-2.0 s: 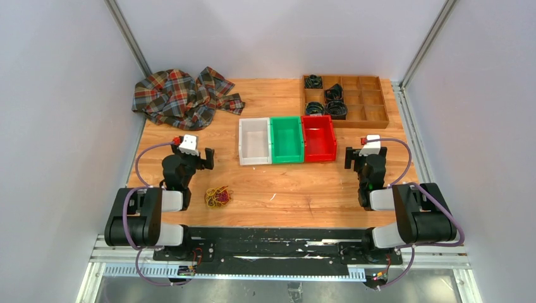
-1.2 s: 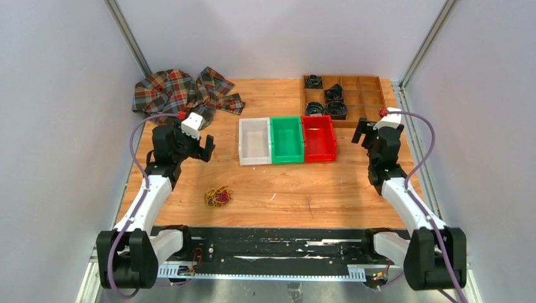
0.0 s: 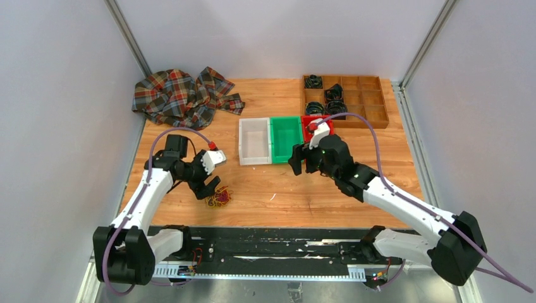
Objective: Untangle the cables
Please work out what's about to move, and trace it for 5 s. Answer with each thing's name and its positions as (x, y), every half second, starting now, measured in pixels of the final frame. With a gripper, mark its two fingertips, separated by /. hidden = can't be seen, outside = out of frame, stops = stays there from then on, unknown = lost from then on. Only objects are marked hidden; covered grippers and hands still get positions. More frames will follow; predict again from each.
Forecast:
tangled cable bundle: (219, 197) (219, 197) (219, 197) (223, 191) (233, 181) (232, 186) (234, 186) (240, 186) (253, 187) (267, 187) (265, 178)
yellow cable: (217, 197) (217, 197) (217, 197) (222, 192) (233, 181) (231, 185) (233, 183) (237, 180) (246, 174) (248, 161) (227, 133)
robot's left gripper: (206, 176)/(215, 193) (209, 183)/(214, 201) (218, 183)/(222, 199) (231, 186)/(231, 186) (234, 170)/(234, 170) (234, 170)/(234, 170) (234, 165)/(234, 165) (235, 161)/(235, 162) (235, 151)/(235, 151) (225, 128)/(225, 129) (212, 108)/(212, 109)
robot's right gripper: (289, 160)/(308, 153) (276, 177)/(291, 168) (264, 166)/(277, 159) (266, 162)/(279, 157) (272, 177)/(284, 170) (247, 181)/(262, 168) (231, 169)/(246, 157) (231, 165)/(246, 154) (244, 172)/(260, 163) (257, 180)/(272, 171) (261, 181)/(276, 173)

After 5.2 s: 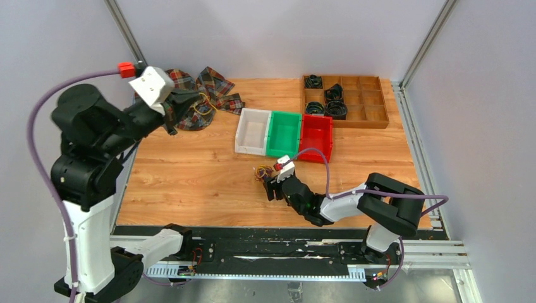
tangled cable bundle: (264, 174) (193, 170) (217, 177) (242, 184) (250, 190) (249, 192) (250, 194) (256, 197) (257, 196) (254, 196) (249, 199)
yellow cable: (219, 124) (188, 117) (203, 130) (218, 143) (219, 141) (214, 127) (211, 123) (218, 148) (243, 183) (243, 190) (235, 193)
robot's left gripper: (200, 92)/(201, 92) (177, 64)/(177, 64) (199, 98)/(199, 98) (209, 108)/(209, 108) (210, 109)/(211, 109) (200, 93)/(200, 94) (164, 51)/(165, 51) (187, 98)/(187, 98) (202, 152)/(215, 168) (228, 160)/(236, 180) (234, 178)/(235, 188)
robot's right gripper: (263, 183)/(277, 175) (268, 189)/(283, 181) (232, 182)/(247, 164) (233, 183)/(247, 165) (227, 174)/(239, 161) (233, 176)/(239, 170) (246, 183)/(252, 178) (253, 186)/(263, 178) (253, 183)/(254, 182) (243, 183)/(243, 182) (237, 185)/(237, 185)

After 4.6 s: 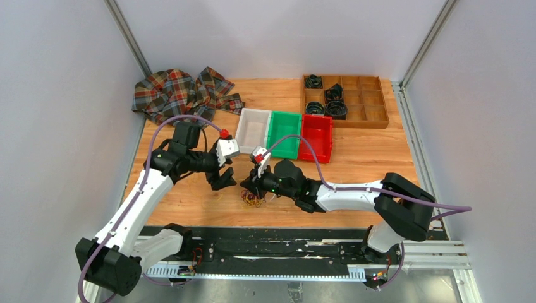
tangled cable bundle: (253, 198) (247, 199) (237, 187) (234, 184) (242, 189) (248, 190) (253, 187) stops
yellow cable: (245, 193) (231, 193) (223, 189) (220, 188) (223, 183) (225, 161) (226, 157) (227, 165) stops
robot's left gripper: (232, 164)/(237, 183) (234, 182)/(234, 186) (232, 173)/(233, 173) (233, 172)/(233, 173) (238, 162)/(238, 162) (230, 134)/(230, 134) (227, 126)/(227, 127) (229, 142)/(229, 142) stops
robot's right gripper: (240, 184)/(241, 183) (236, 186)/(236, 185) (235, 182)/(240, 177) (231, 175)/(234, 171) (233, 178)/(234, 177) (247, 185)/(248, 184) (254, 169)/(267, 158) (253, 158)/(265, 137) (238, 170)/(245, 146) (216, 193)/(220, 166) (198, 181)/(212, 155)

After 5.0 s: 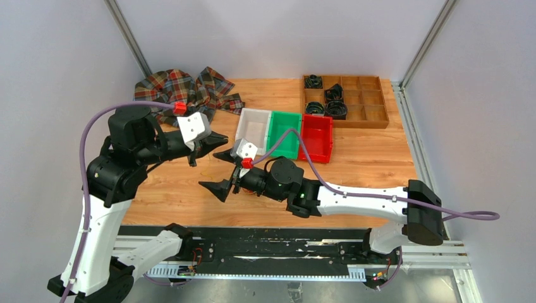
yellow cable: (228, 166) (259, 139) (291, 117) (316, 121) (313, 139) (316, 144) (315, 142) (315, 141) (316, 140) (316, 136) (315, 136)
robot's left gripper: (228, 139)/(229, 140) (223, 128)/(223, 128) (213, 117)/(231, 145) (206, 125)/(226, 150) (204, 128)/(225, 151) (203, 127)/(224, 151) (204, 126)/(225, 151) (205, 127)/(225, 151) (204, 127)/(224, 152) stops
robot's right gripper: (199, 182)/(212, 156) (211, 154)/(211, 153) (279, 104)/(280, 104) (310, 105)/(311, 105) (313, 127)/(314, 127) (313, 136)/(315, 136) (308, 137)/(325, 135) (309, 128)/(316, 127) (308, 137)/(319, 136) (317, 118)/(333, 117) (326, 123)/(327, 123)

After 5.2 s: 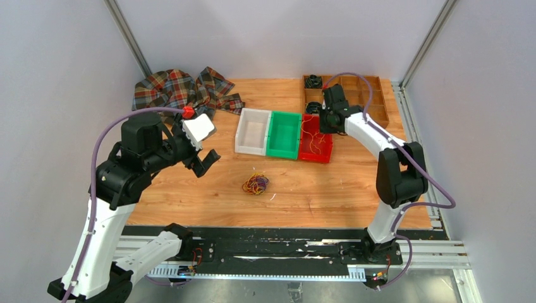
robot's left gripper: (203, 129)/(221, 155) (203, 129)/(221, 156) (204, 132)/(222, 158) (205, 135)/(222, 161) (215, 151)/(229, 174) (209, 149)/(225, 169) (224, 162)/(233, 177) (238, 171)/(243, 186) (250, 177)/(253, 187) (247, 171)/(253, 183) (250, 167)/(257, 177)
robot's right gripper: (323, 132)/(323, 132) (315, 138)/(319, 138) (316, 125)/(332, 124) (312, 136)/(318, 136) (277, 149)/(292, 142) (260, 179)/(265, 173) (256, 171)/(256, 170) (258, 173)/(258, 172) (273, 182)/(276, 180) (274, 176)/(284, 167) (269, 183)/(279, 175)

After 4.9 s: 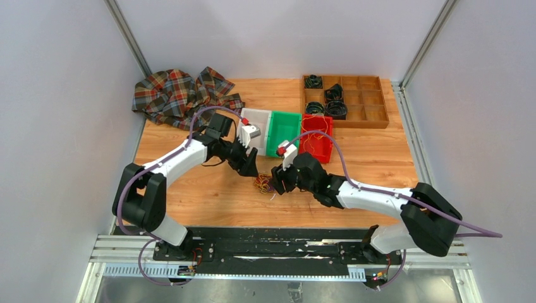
tangled cable bundle: (265, 183) (265, 182) (264, 181) (262, 180) (257, 179) (253, 177) (248, 178) (248, 179) (250, 177) (250, 177) (252, 165)
robot's left gripper: (250, 166)/(258, 175) (254, 167)/(254, 182) (258, 174)/(257, 181) (260, 175)/(259, 176) (252, 168)/(252, 169) (245, 166)/(245, 166) (244, 168)/(244, 169) (245, 169)/(245, 170) (245, 167)/(246, 167) (247, 168)/(247, 168) (251, 176)/(251, 176)
robot's right gripper: (269, 182)/(279, 174) (268, 189)/(276, 183) (267, 186)/(273, 182) (268, 185)/(273, 181) (272, 184)/(277, 181) (271, 168)/(280, 161) (254, 171)/(263, 160) (246, 167)/(255, 156) (253, 171)/(261, 160) (249, 170)/(257, 159) (239, 159)/(249, 149)

